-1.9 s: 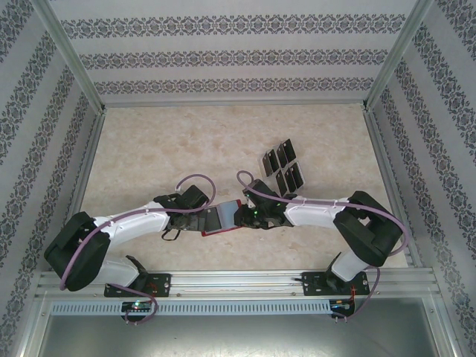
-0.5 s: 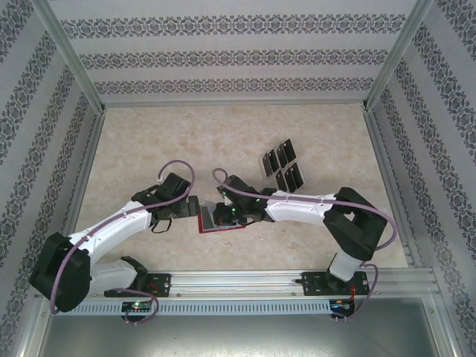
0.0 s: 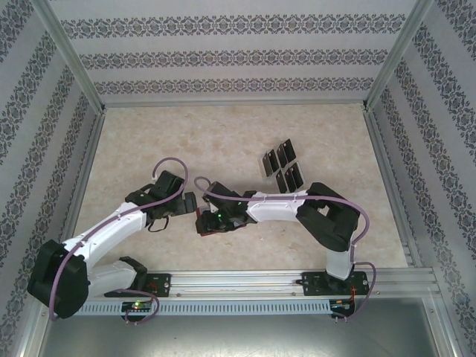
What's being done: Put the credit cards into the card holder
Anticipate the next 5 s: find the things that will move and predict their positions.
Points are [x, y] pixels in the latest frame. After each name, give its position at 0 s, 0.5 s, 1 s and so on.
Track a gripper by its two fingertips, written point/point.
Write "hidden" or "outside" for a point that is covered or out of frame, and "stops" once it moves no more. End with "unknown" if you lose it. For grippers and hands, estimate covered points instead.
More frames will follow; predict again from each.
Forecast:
black credit card: [281, 183] hidden [281, 183] [281, 183] [281, 183] [281, 183] [281, 183] [281, 183] [280, 178] [273, 170] [242, 197]
robot's left gripper: [164, 207]/[190, 202] [167, 208]/[193, 204] [180, 213]/[206, 214] [177, 216]/[203, 217] stops
robot's right gripper: [200, 230]/[209, 230] [211, 209]/[223, 209] [263, 186]/[277, 186] [273, 180]/[284, 178] [277, 181]/[286, 180] [280, 182]/[285, 181] [281, 180]/[285, 179] [281, 180]/[282, 179] [282, 178]/[283, 177] [276, 168]/[276, 168] [245, 196]/[246, 196]

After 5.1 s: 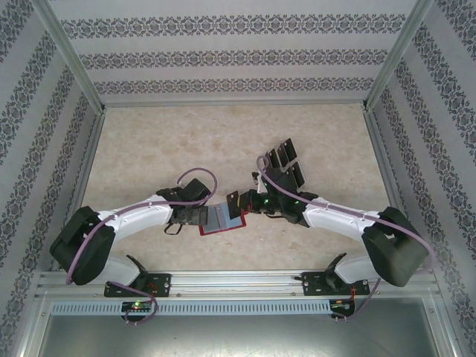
black credit card: [234, 205] [227, 208] [223, 210] [224, 212] [223, 214] [222, 215] [222, 216] [222, 216] [222, 216] [221, 216] [218, 217]
robot's right gripper: [239, 202]/[239, 202] [232, 206]/[232, 206] [228, 208]/[228, 208] [228, 209]/[229, 209] [228, 212]/[228, 212] [227, 214]/[228, 214] [227, 215]/[227, 215] [228, 214]/[228, 214] [229, 214]/[229, 214] [227, 213]/[227, 213] [225, 215]/[226, 215]

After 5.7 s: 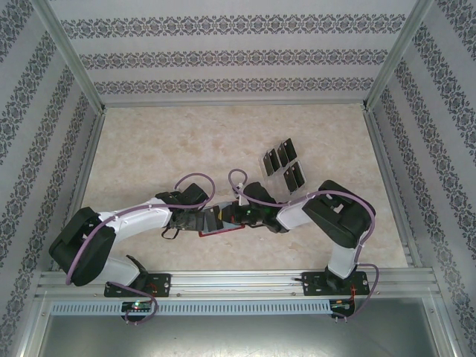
black credit card: [214, 218] [213, 219] [214, 219] [214, 219] [214, 219] [213, 220] [211, 224] [209, 226] [209, 226] [209, 225] [210, 221]
robot's left gripper: [169, 221]/[196, 223] [169, 220]/[196, 223] [175, 208]/[202, 209] [191, 208]/[217, 212] [197, 211]/[223, 214] [194, 214]/[220, 217] [189, 216]/[215, 220] [187, 216]/[213, 219] [183, 221]/[209, 222] [176, 225]/[202, 225] [179, 218]/[205, 218]
robot's right gripper: [220, 217]/[220, 217] [216, 217]/[222, 218] [228, 213]/[229, 213] [236, 221]/[236, 221] [236, 220]/[237, 220] [236, 220]/[237, 220] [236, 219]/[237, 219] [236, 219]/[236, 219] [234, 208]/[238, 208] [236, 210]/[243, 211] [234, 217]/[242, 218]

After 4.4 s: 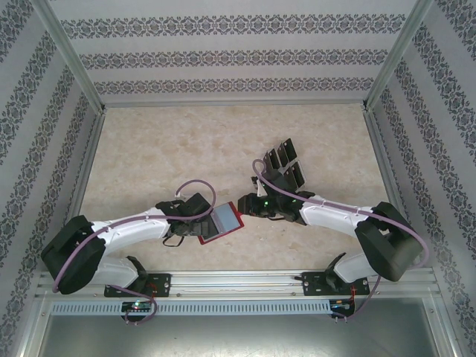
black credit card: [209, 226] [210, 222] [210, 219] [210, 219] [210, 219] [206, 218] stops
robot's left gripper: [176, 225]/[202, 225] [179, 220]/[205, 220] [179, 213]/[205, 214] [175, 213]/[202, 212] [175, 212]/[202, 208] [175, 210]/[201, 203] [175, 208]/[201, 201] [175, 209]/[201, 202] [171, 221]/[198, 217] stops
robot's right gripper: [238, 208]/[244, 209] [234, 217]/[241, 218] [233, 214]/[240, 215] [231, 214]/[238, 214] [224, 215]/[232, 216] [216, 217]/[224, 217] [207, 218]/[214, 218] [223, 211]/[234, 211] [224, 217]/[235, 216] [222, 218]/[232, 218] [216, 219]/[226, 219]

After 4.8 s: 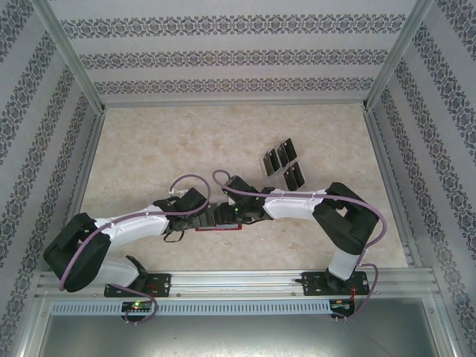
red card holder: [218, 216] [218, 216] [211, 215] [208, 214] [207, 214] [208, 213] [221, 204] [231, 197] [231, 197] [228, 199] [227, 199]
black credit card: [207, 216] [207, 216] [200, 212] [197, 210] [196, 210] [198, 209] [211, 200] [222, 193] [221, 194] [218, 198] [216, 201]
robot's left gripper: [174, 221]/[200, 217] [163, 216]/[189, 207] [162, 216]/[187, 207] [157, 215]/[183, 204] [154, 215]/[180, 203] [158, 216]/[185, 207] [163, 215]/[190, 207] [181, 197]/[207, 195] [191, 187]/[216, 190] [186, 197]/[211, 199] [183, 205]/[209, 204]
robot's right gripper: [217, 219]/[227, 219] [213, 217]/[223, 217] [203, 216]/[213, 215] [182, 206]/[192, 206] [196, 207]/[207, 207] [216, 220]/[226, 220] [235, 204]/[245, 205] [241, 199]/[251, 200] [243, 199]/[252, 200] [242, 199]/[251, 201] [230, 196]/[240, 197]

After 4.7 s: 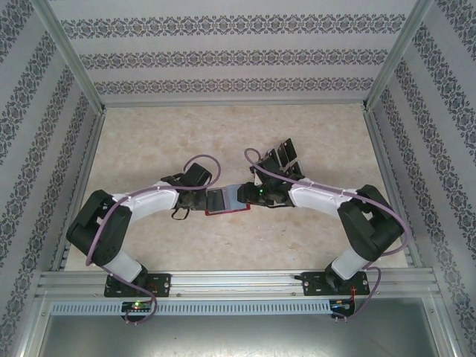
red card holder: [227, 199] [227, 199] [227, 199] [227, 199] [227, 199] [226, 199] [222, 199] [217, 199] stops
black credit card: [216, 201] [216, 201] [216, 201] [216, 201] [215, 201] [214, 200] [211, 199] [207, 197] stops
robot's left gripper: [184, 202]/[209, 203] [183, 205]/[208, 204] [183, 207]/[208, 206] [183, 207]/[209, 206] [183, 207]/[209, 206] [179, 199]/[205, 194] [173, 198]/[198, 189] [172, 196]/[196, 184] [168, 194]/[191, 182] [166, 197]/[191, 187] [167, 199]/[193, 191]
robot's right gripper: [239, 198]/[249, 199] [229, 195]/[239, 196] [234, 199]/[244, 200] [230, 200]/[240, 200] [222, 199]/[231, 200] [220, 199]/[229, 200] [216, 200]/[225, 201] [202, 196]/[212, 197] [179, 185]/[189, 186] [204, 183]/[215, 185] [225, 200]/[238, 200]

